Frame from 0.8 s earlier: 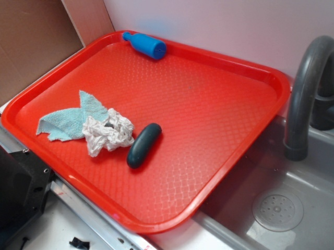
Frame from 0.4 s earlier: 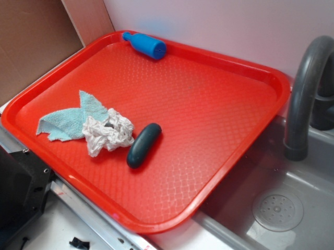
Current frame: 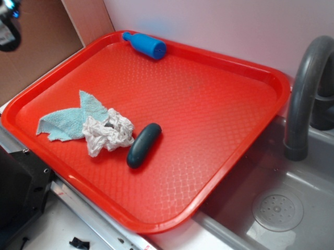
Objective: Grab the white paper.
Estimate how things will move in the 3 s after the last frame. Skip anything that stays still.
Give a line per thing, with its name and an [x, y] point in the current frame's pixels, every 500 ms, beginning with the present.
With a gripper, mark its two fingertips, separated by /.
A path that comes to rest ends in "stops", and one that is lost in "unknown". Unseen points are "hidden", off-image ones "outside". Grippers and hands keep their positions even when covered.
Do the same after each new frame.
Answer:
crumpled white paper: [108, 132] [108, 132] [108, 132] [109, 132] [118, 131] [119, 131] [86, 96]
black robot gripper: [0, 81]/[9, 48] [42, 85]/[73, 50] [77, 105]/[119, 71] [97, 141]/[136, 112] [113, 145]/[148, 118] [118, 141]/[136, 127] [81, 109]/[95, 97]

